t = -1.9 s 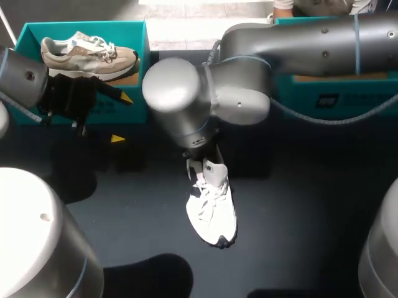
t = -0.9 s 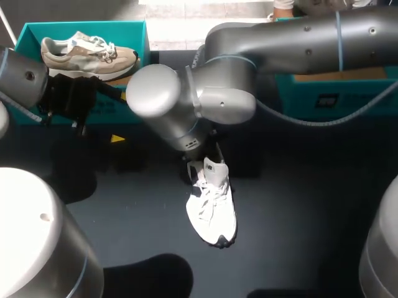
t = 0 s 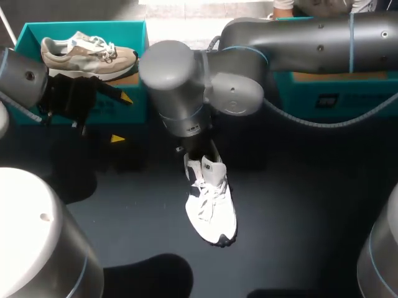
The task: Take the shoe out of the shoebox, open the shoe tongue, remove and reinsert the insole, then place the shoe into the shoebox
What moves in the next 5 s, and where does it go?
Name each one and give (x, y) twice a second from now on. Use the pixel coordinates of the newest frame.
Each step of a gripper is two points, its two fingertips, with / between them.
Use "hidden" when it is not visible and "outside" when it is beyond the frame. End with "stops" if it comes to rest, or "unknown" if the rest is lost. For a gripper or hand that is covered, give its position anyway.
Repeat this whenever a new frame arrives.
robot's right gripper: (202, 160)/(202, 160) (211, 166)/(211, 166) (199, 171)/(218, 166) (190, 173)/(221, 162) (196, 176)/(230, 168) (198, 186)/(229, 181) (200, 170)/(213, 167) (201, 163)/(216, 159) (206, 161)/(208, 161) (203, 159)/(212, 157) (200, 155)/(210, 152)

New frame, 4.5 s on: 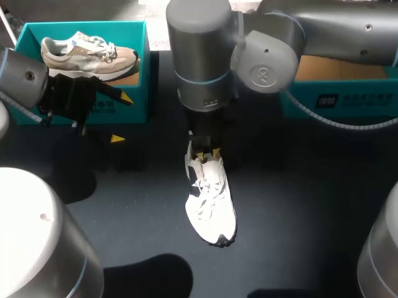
white sneaker: (210, 191) (210, 191) (210, 191) (210, 191) (210, 191) (210, 191) (210, 187) (219, 157) (247, 104) (267, 93) (303, 80)
robot's right gripper: (203, 159)/(212, 157) (200, 155)/(210, 152) (187, 161)/(209, 139) (204, 137)/(214, 110) (201, 149)/(198, 121) (202, 144)/(201, 134) (206, 143)/(205, 137) (207, 111)/(206, 108) (225, 56)/(224, 53) (247, 44)/(247, 40) (295, 19)/(294, 16)

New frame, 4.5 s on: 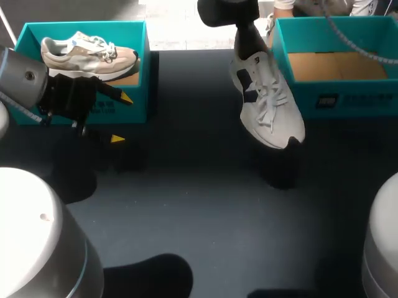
white sneaker: (267, 93) (303, 80) (339, 67) (375, 55) (384, 63) (393, 71) (381, 61) (367, 37) (357, 22) (356, 48) (353, 60)
robot's right gripper: (247, 44)/(247, 40) (295, 19)/(294, 16) (315, 20)/(315, 17) (365, 20)/(365, 17) (374, 18)/(374, 15) outside outside outside outside outside outside

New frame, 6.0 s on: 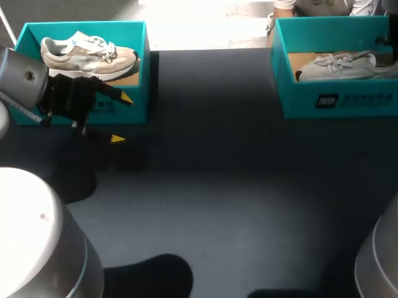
robot's left gripper: (130, 108)/(123, 141) (130, 108)/(123, 141) (130, 108)/(123, 141) (130, 108)/(123, 141) (130, 108)/(123, 141) (130, 108)/(123, 141) (130, 108)/(123, 141) (130, 108)/(123, 141) (130, 108)/(123, 141) (130, 108)/(123, 140) (122, 92)/(105, 121)
robot's right gripper: outside (396, 79)/outside (388, 81)/outside (388, 66)/outside outside stops

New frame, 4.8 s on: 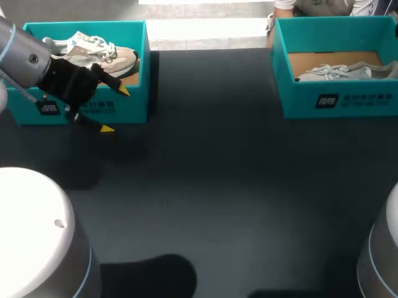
beige sneaker: (88, 58) (88, 58) (88, 58) (88, 58) (88, 58) (88, 58) (88, 58) (88, 58) (88, 58) (88, 58) (84, 50)
robot's left gripper: (126, 100)/(113, 131) (111, 87)/(85, 110) (112, 87)/(80, 99) (79, 62)/(47, 66) (72, 49)/(41, 52) (64, 44)/(34, 44) (55, 43)/(26, 41) (53, 41)/(35, 40) (51, 46)/(38, 45) (51, 52)/(39, 51) (50, 58)/(41, 57)

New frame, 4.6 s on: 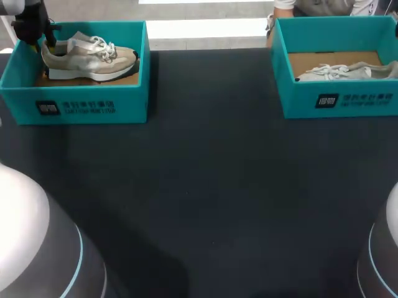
beige sneaker: (88, 58) (84, 48) (79, 38) (72, 17) (67, 8) (67, 9) (67, 9) (67, 9) (67, 9) (73, 7) (96, 15)
robot's left gripper: (51, 54)/(39, 53) (47, 58)/(42, 58) (40, 48)/(36, 47) (27, 20)/(22, 19) (17, 2)/(12, 2) (16, 4)/(11, 3) (16, 4)/(11, 3) (16, 4)/(11, 3) (16, 4)/(11, 3) (22, 1)/outside (38, 8)/(32, 7)

